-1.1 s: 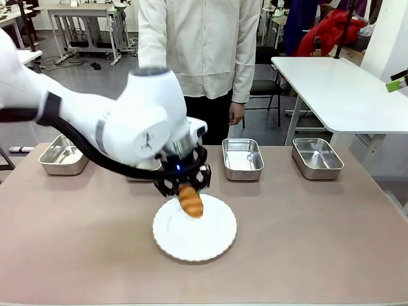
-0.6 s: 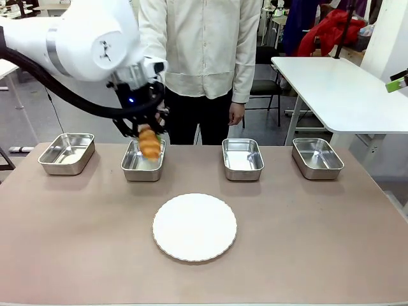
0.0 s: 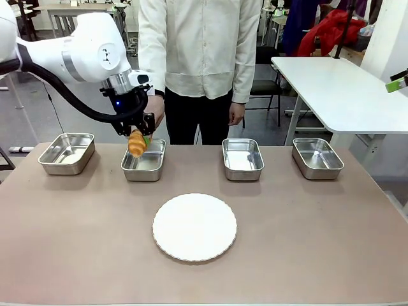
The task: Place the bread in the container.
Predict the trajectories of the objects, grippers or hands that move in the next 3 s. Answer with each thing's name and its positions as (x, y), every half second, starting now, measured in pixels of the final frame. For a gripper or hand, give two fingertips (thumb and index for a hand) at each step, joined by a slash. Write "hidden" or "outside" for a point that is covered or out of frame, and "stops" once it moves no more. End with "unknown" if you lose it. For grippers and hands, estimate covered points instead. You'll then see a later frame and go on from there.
golden croissant: (137, 143) (141, 146) (145, 146) (144, 161) stops
left gripper: (130, 144)/(147, 145) (133, 146)/(150, 146) (134, 145)/(156, 143) (133, 145)/(159, 143) (133, 145)/(159, 143) (132, 136)/(160, 134) (109, 154)/(142, 156)
hand on the left: (157, 126)/(150, 138) (157, 126)/(150, 138) (158, 125)/(150, 138) (158, 126)/(150, 138) (159, 126)/(150, 137) (160, 119)/(155, 125) (164, 119)/(160, 122)

